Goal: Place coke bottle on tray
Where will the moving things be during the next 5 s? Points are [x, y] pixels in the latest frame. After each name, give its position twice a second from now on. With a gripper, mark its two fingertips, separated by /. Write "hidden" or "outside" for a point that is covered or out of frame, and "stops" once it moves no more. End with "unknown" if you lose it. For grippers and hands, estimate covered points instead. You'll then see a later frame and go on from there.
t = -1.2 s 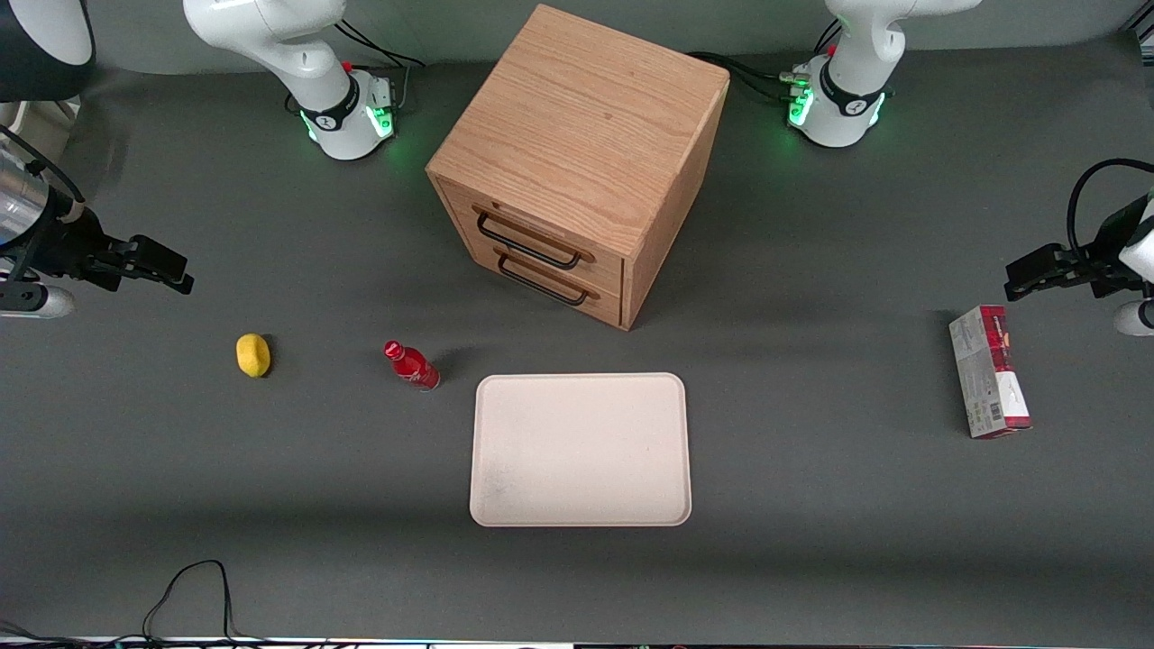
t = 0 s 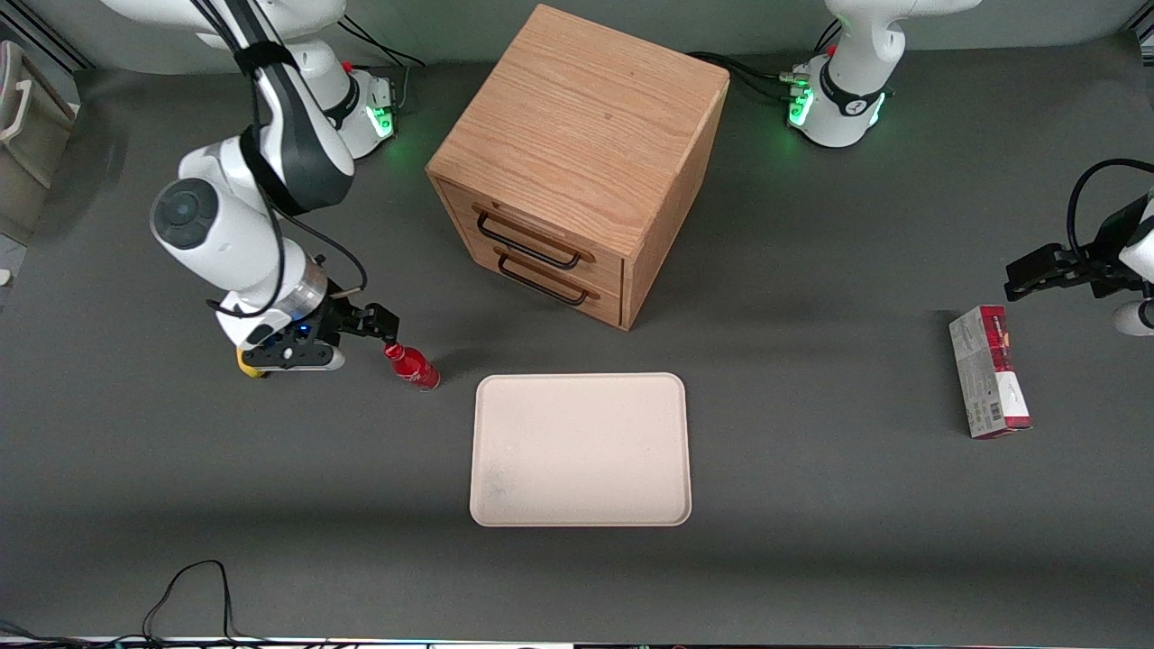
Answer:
red coke bottle: [411, 366] [411, 366] [412, 369] [398, 373] [350, 371] [366, 394] [446, 444] [474, 478] [481, 487] stops
gripper: [340, 342]/[392, 341] [362, 350]/[411, 348] [384, 357]/[408, 356] [382, 364]/[400, 363] [299, 351]/[322, 350] [337, 381]/[359, 382] [423, 441]/[444, 444] [454, 469]/[473, 471] [460, 479]/[481, 481] [435, 476]/[489, 481] [321, 401]/[385, 403]

